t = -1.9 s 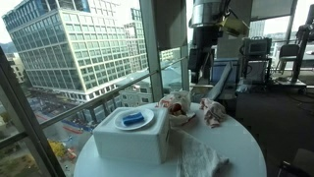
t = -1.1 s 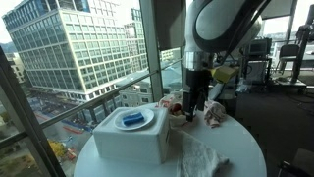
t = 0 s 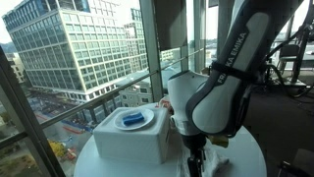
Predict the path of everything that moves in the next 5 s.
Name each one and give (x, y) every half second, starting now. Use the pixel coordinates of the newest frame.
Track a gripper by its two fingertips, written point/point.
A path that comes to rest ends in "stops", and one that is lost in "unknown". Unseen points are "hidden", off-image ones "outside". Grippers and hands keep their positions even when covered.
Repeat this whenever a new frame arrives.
gripper: (203, 160)/outside (201, 162)/outside (201, 170)/outside outside outside outside outside outside outside (197, 167)/(196, 168) (206, 151)/(205, 153)

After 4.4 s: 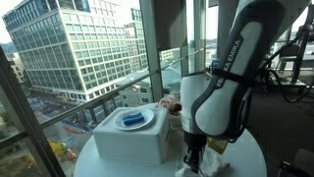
gripper: (196, 171)/(195, 172) (204, 154)/(203, 155) (214, 147)/(213, 148) (209, 158)/(208, 160) outside outside outside outside outside outside outside

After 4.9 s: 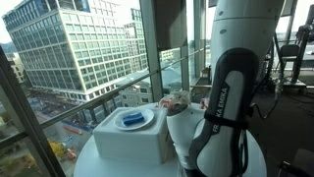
white cloth towel: hidden (199, 159) (200, 159) (202, 158) (206, 155) (209, 151) (211, 151) stops
gripper: outside outside outside (215, 155)/(214, 156) (227, 131)/(227, 131) (237, 123)/(236, 124) (244, 123)/(241, 124) (245, 119)/(231, 125) (224, 124)/(207, 131) (207, 130)/(189, 133) (198, 133)/(181, 136)

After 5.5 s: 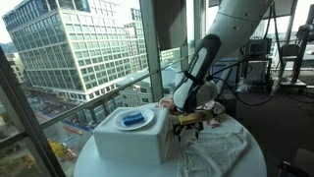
gripper: (197, 138)/(181, 141) (198, 139)/(183, 143) (198, 140)/(183, 144) (196, 145)/(190, 146) (194, 146)/(193, 147) (196, 143)/(194, 143) (197, 142)/(196, 143) (202, 141)/(192, 145) (203, 135)/(188, 141) (205, 144)/(190, 150) (205, 150)/(190, 157)

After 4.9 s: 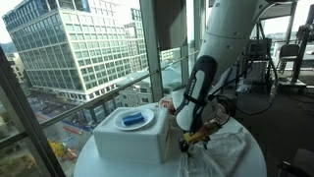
gripper: (205, 149)/(190, 156) (203, 151)/(188, 159) (201, 147)/(185, 154) (204, 144)/(189, 151) (203, 145)/(188, 152) (207, 148)/(191, 155) (209, 145)/(194, 154) (211, 143)/(197, 152) (210, 145)/(195, 155) (207, 149)/(194, 157) (203, 149)/(195, 155)

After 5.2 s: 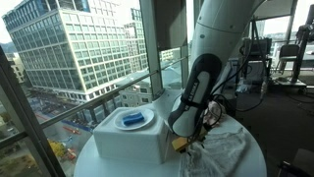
gripper: (202, 147)/(191, 154) (202, 145)/(186, 154) (204, 148)/(189, 157) (199, 152)/(192, 156) (195, 152)/(194, 153) (203, 149)/(202, 149) (220, 164)/(220, 164) outside outside (237, 172)/outside (218, 163)/(198, 169)

